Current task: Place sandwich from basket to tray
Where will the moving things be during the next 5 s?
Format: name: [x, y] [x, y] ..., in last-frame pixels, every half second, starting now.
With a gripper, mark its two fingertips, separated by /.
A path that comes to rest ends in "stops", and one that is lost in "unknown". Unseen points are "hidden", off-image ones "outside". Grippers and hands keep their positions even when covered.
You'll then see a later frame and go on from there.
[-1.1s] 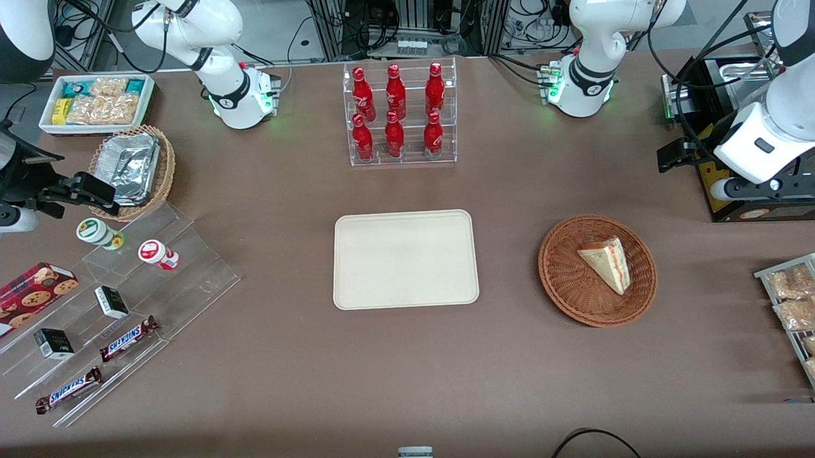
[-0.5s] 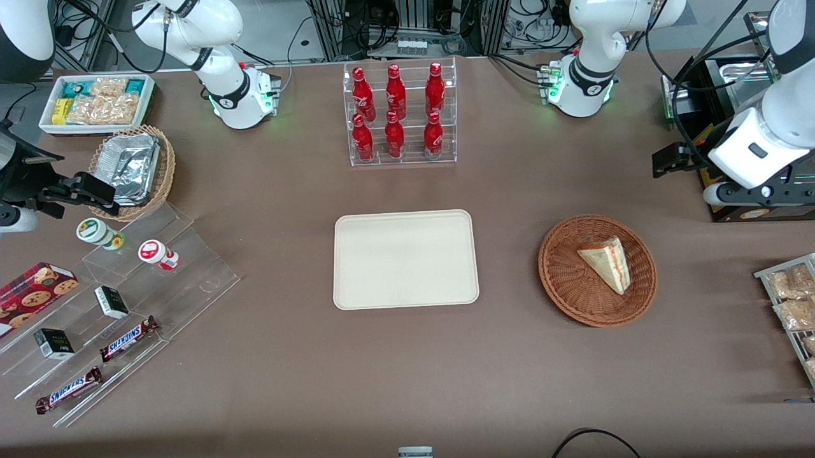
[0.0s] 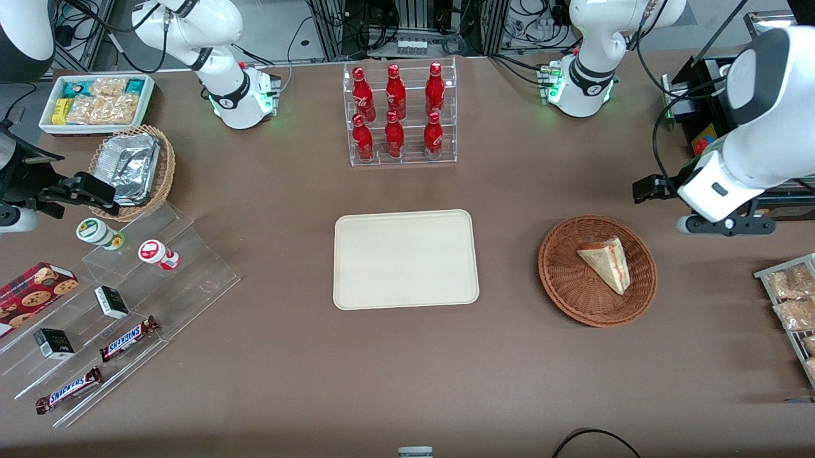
wrapped triangular sandwich: [607, 263] [607, 263] [607, 263] [607, 263] [607, 263] [607, 263] [607, 263] [608, 263] [612, 261] [562, 260] [512, 259]
gripper: [637, 200]/[684, 200] [617, 220]/[659, 221] [605, 233]/[645, 233] [608, 242]/[645, 235] [610, 254]/[639, 235] [604, 257]/[630, 236] [597, 263]/[621, 243] [600, 259]/[612, 248] [610, 250]/[615, 246] [587, 248]/[592, 244] [521, 238]/[527, 236]

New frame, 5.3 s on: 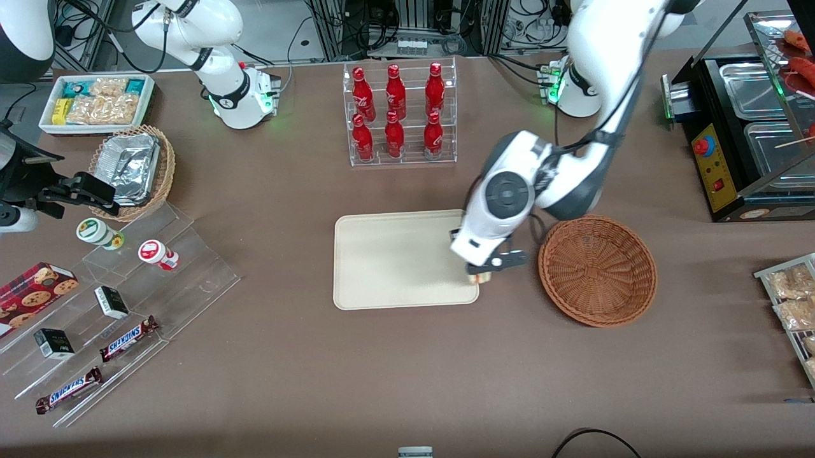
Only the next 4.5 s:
wrapped triangular sandwich: [478, 258] [432, 254] [409, 257] stops
gripper: [475, 240]/[481, 238] [425, 237]/[431, 235] [405, 241]/[411, 240] [406, 247]/[412, 246] [397, 251]/[419, 245] [389, 245]/[424, 236] [401, 230]/[440, 223] [466, 234]/[509, 231] [553, 239]/[598, 238] [623, 210]/[671, 214]

